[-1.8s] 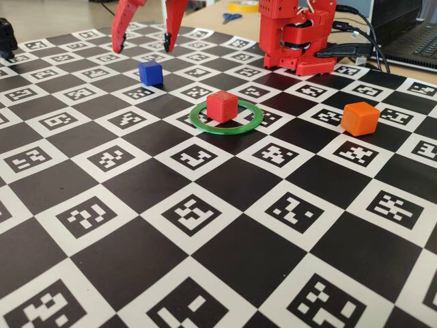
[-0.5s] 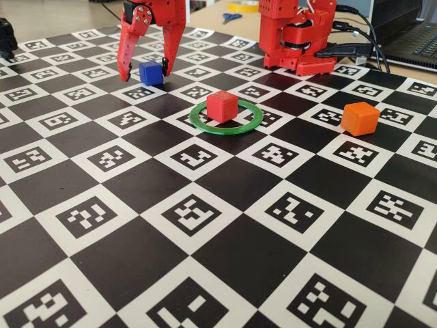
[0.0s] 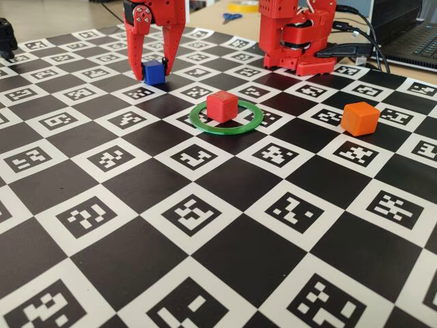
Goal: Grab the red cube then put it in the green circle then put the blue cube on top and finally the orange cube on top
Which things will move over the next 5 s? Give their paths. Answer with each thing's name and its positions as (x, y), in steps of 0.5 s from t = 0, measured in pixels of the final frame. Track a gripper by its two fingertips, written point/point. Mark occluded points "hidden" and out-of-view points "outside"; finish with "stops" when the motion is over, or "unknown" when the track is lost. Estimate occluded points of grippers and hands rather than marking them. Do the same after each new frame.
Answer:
blue cube: (154, 72) (155, 72) (152, 73) (152, 57) (164, 40) (186, 26) (211, 26) (221, 31) (224, 55) (221, 74) (219, 81)
red robot gripper: (140, 80)/(166, 75) (141, 80)/(167, 75) (139, 80)/(165, 76) (138, 64)/(166, 60) (149, 48)/(178, 44) (170, 35)/(199, 30) (195, 35)/(223, 30) (205, 41)/(234, 35) (209, 65)/(234, 56) (207, 85)/(230, 73) (206, 91)/(229, 79)

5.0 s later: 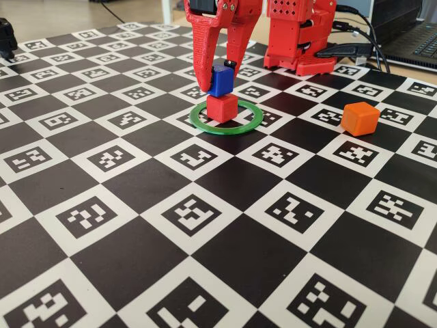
red robot gripper: (206, 91)/(229, 79) (212, 93)/(234, 81) (207, 96)/(237, 83) (199, 94)/(242, 82) (200, 67)/(250, 62) (215, 31)/(263, 34) (270, 17)/(295, 21) (346, 10)/(333, 18) (383, 39)/(349, 39) (395, 77)/(354, 67) (387, 113)/(348, 94)

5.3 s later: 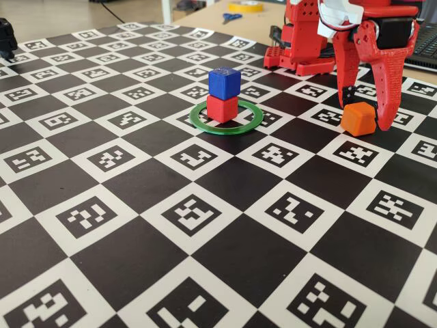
orange cube: (360, 119) (357, 118) (355, 116) (351, 114) (335, 66) (292, 14) (234, 1) (226, 15) (221, 26) (220, 44) (222, 52)
red robot gripper: (384, 130)/(346, 109) (376, 130)/(347, 111) (368, 131)/(348, 113) (364, 128)/(345, 110) (346, 77)/(331, 65) (294, 23)/(298, 18) (226, 9)/(244, 6) (216, 23)/(239, 18) (209, 34)/(234, 27) (208, 54)/(232, 44) (212, 63)/(234, 52)

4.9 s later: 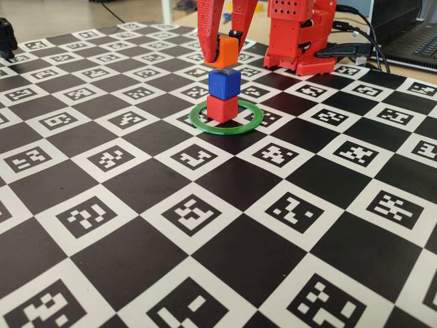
orange cube: (221, 51) (225, 53) (225, 55) (226, 58) stops
red robot gripper: (211, 62)/(233, 52) (214, 64)/(236, 53) (212, 67)/(238, 56) (209, 70)/(239, 59) (198, 73)/(241, 61) (194, 64)/(242, 56) (202, 38)/(244, 36) outside outside outside (222, 44)/(220, 42)

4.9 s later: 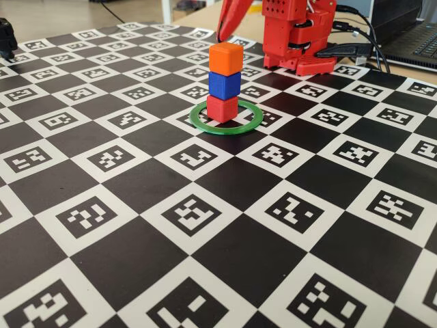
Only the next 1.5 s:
red robot gripper: (221, 42)/(219, 40) (229, 55)/(226, 52) (236, 68)/(233, 64) (244, 81)/(240, 77)

